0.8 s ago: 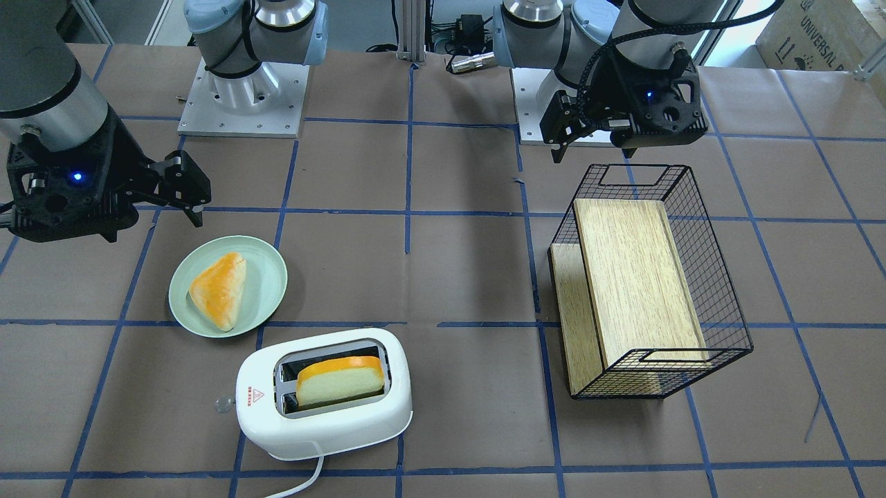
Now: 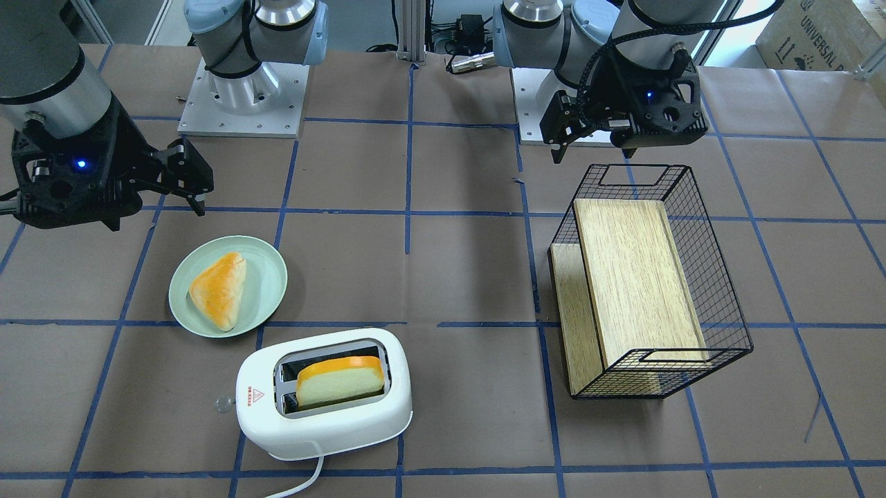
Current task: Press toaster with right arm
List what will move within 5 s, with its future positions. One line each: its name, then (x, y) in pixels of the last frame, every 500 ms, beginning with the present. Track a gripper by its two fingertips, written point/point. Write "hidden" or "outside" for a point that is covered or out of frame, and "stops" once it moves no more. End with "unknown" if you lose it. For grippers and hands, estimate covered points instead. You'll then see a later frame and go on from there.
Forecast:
left gripper: (202, 213)/(198, 210) (203, 197)/(199, 194) (202, 190)/(198, 187) (184, 241)/(181, 237) (164, 303)/(161, 298) (179, 344)/(177, 338) (201, 380)/(200, 375) (217, 405)/(217, 399) (224, 407)/(224, 400) (231, 408)/(231, 401) (236, 409)/(236, 402)

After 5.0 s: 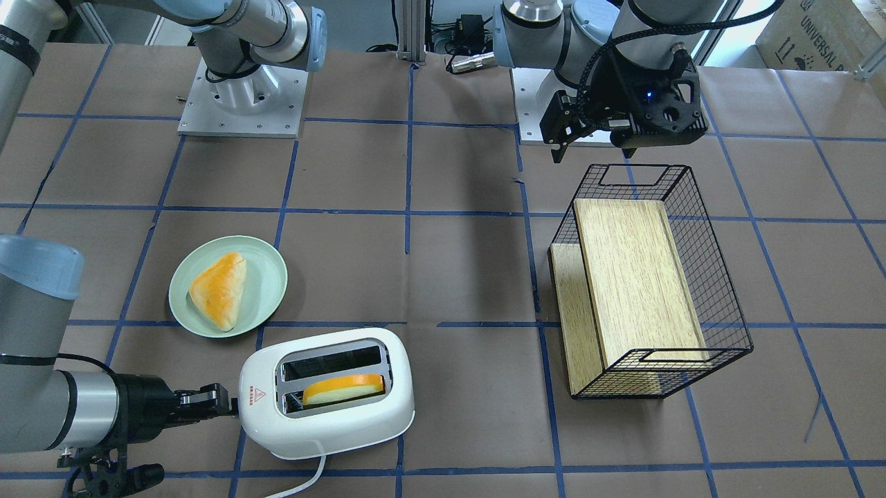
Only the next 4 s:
left gripper: (237, 409)/(237, 403) (216, 409)/(215, 401) (195, 408)/(193, 400) (162, 368)/(158, 362) (166, 304)/(161, 299) (189, 234)/(185, 231) (201, 198)/(196, 195) stops

